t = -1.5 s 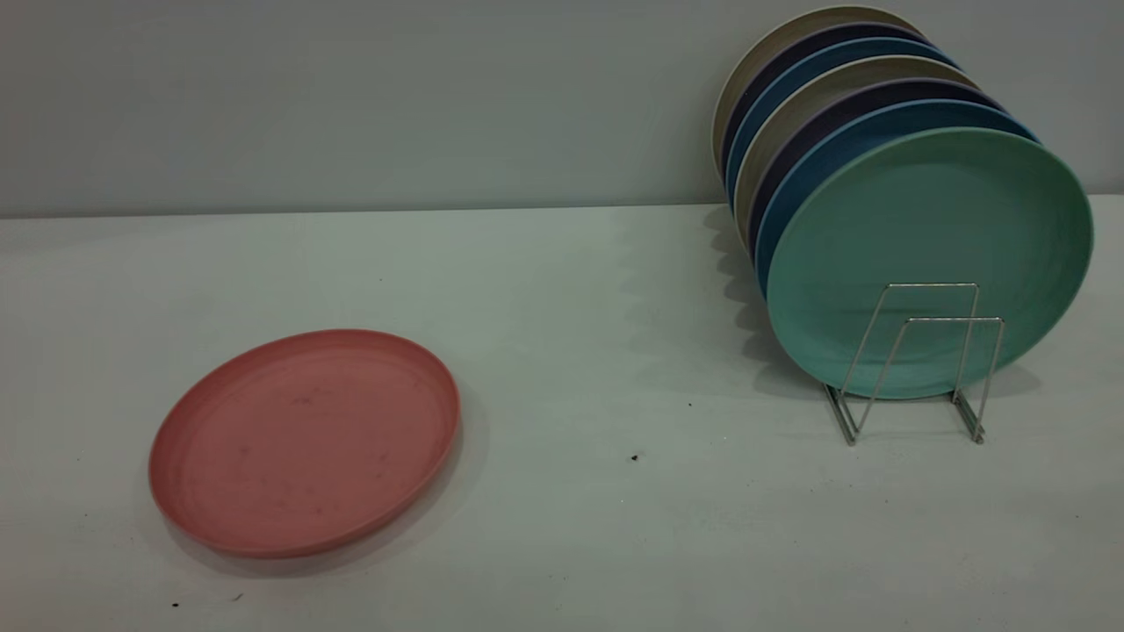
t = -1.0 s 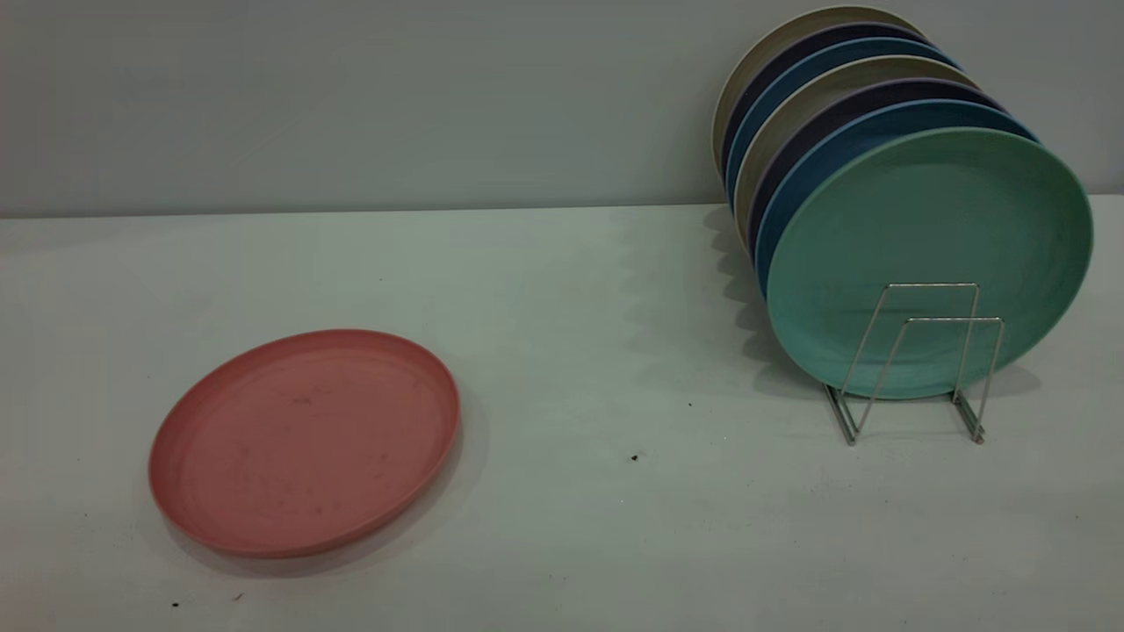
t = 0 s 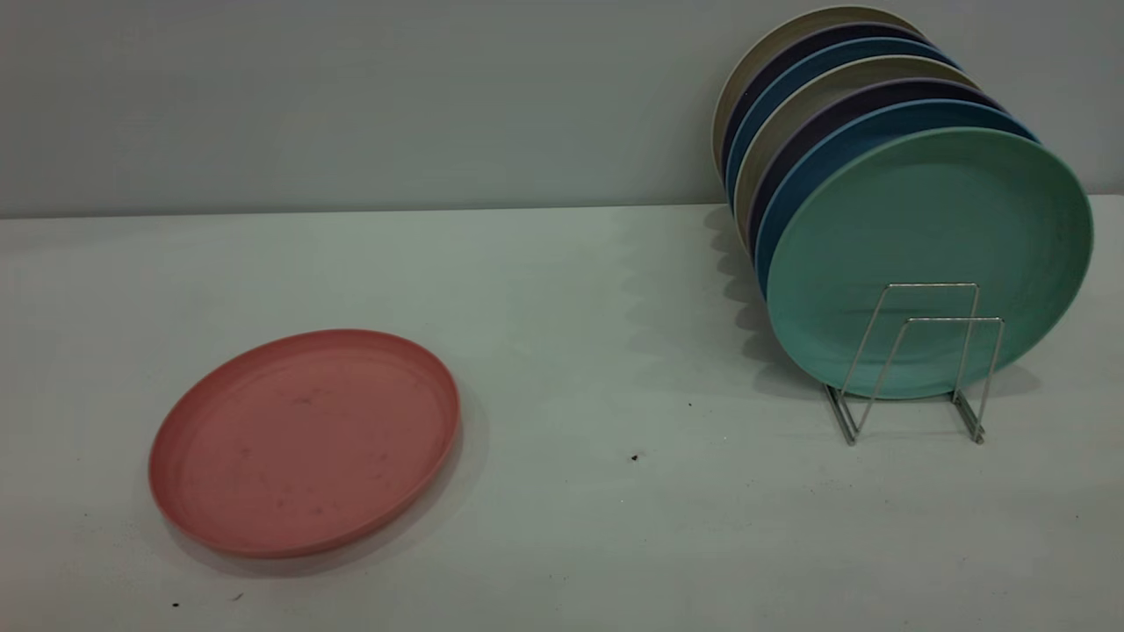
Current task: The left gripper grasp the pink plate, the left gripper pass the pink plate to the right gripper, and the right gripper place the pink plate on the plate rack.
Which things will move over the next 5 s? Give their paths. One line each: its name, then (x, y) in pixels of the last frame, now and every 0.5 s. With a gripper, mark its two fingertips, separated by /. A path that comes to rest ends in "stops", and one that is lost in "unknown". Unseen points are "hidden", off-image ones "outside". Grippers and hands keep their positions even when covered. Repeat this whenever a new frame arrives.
pink plate: (306, 442) (306, 442) (306, 442) (306, 442) (306, 442) (306, 442) (307, 442) (309, 429) (308, 402) (360, 340) (478, 345)
robot's left gripper: outside outside outside (50, 369)/(121, 341) (65, 472)/(125, 432) (96, 506)/(149, 462) (153, 506)/(190, 466) (179, 511)/(201, 486) (187, 499)/(188, 498) (204, 371)/(205, 370) (343, 384)/(344, 383)
robot's right gripper: outside outside outside outside outside outside outside outside (1106, 179)/outside (953, 237)/(1003, 251) (845, 292)/(886, 312)

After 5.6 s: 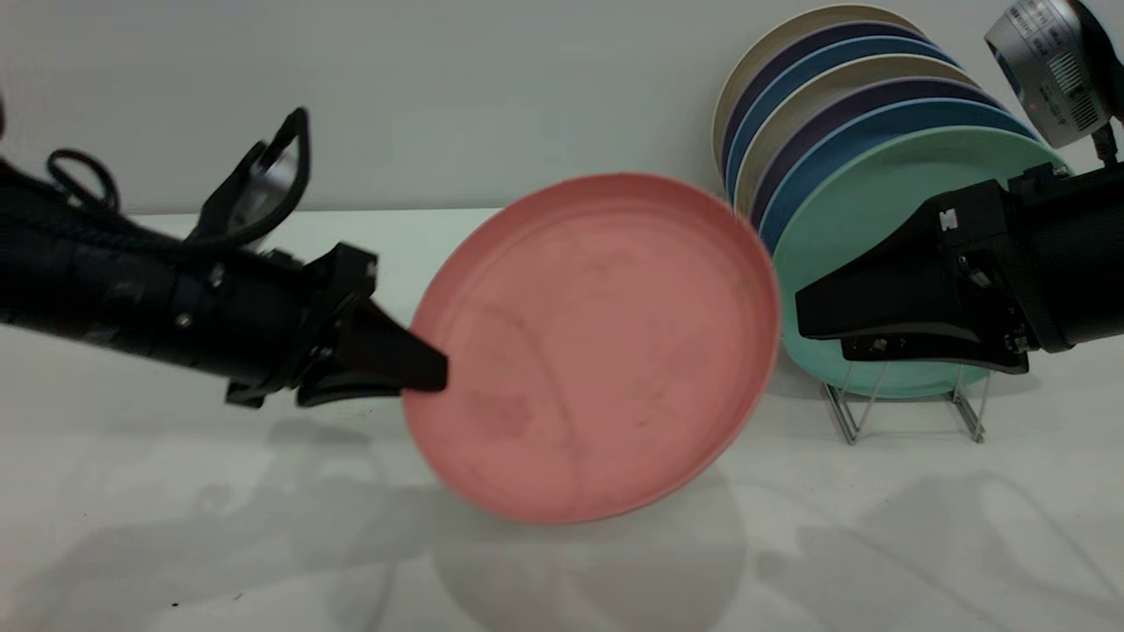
pink plate: (592, 348) (669, 352) (698, 337) (720, 330) (714, 328) (726, 342) (863, 352) (970, 314) (1001, 259) (994, 188) (992, 145)
robot's left gripper: (440, 378)/(441, 377) (502, 374)/(504, 374) (523, 365)/(524, 364) (536, 352)/(538, 351) (534, 338)/(547, 323) (458, 393)/(492, 357) (301, 411)/(349, 385) (247, 403)/(301, 384) stops
robot's right gripper: (806, 315)/(842, 338) (805, 315)/(840, 338) (805, 315)/(839, 338) (825, 329)/(832, 334) (826, 327)/(833, 332) (831, 335)/(839, 340) (962, 317)/(971, 314) (1053, 244)/(1055, 231) (1074, 116)/(1072, 103) (1045, 41)/(1044, 30) (1033, 45)/(1032, 34)

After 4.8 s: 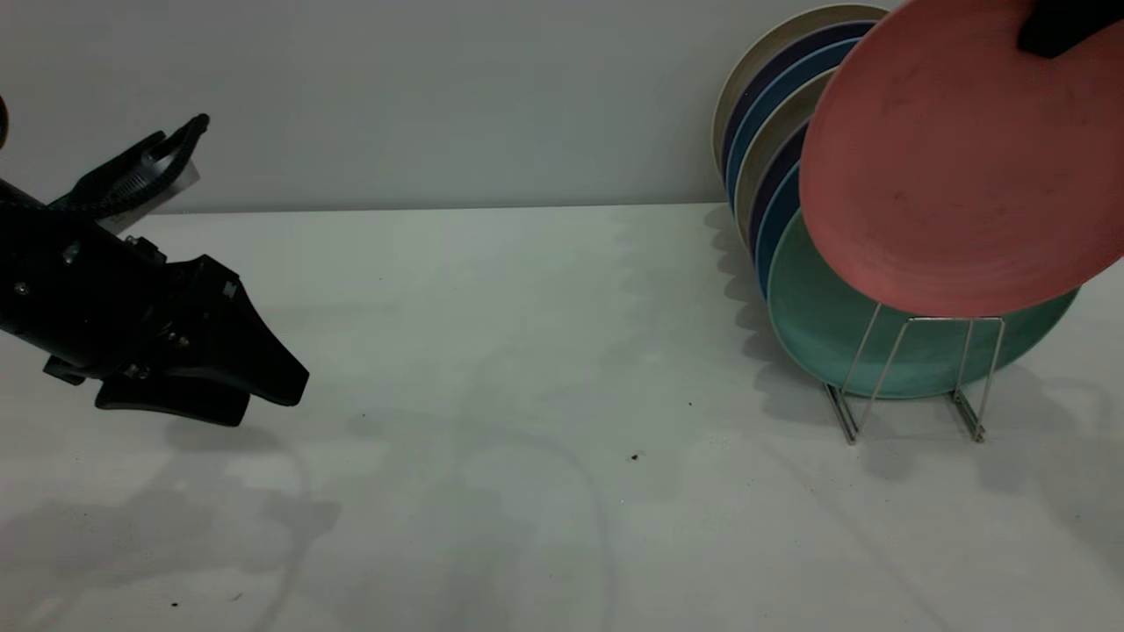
pink plate: (990, 146) (994, 144) (969, 183) (965, 203) (950, 293) stops
robot's left gripper: (245, 404)/(300, 384) (244, 404)/(300, 383) (244, 404)/(299, 383) (241, 403)/(297, 383) (241, 403)/(298, 382) (136, 373)/(207, 358) outside outside outside outside outside
robot's right gripper: (1035, 46)/(1034, 36) (1034, 47)/(1033, 36) (1011, 95)/(1009, 85) (1003, 121)/(1002, 109) (1011, 158)/(1008, 131) (1004, 167)/(1034, 163) outside outside outside outside outside

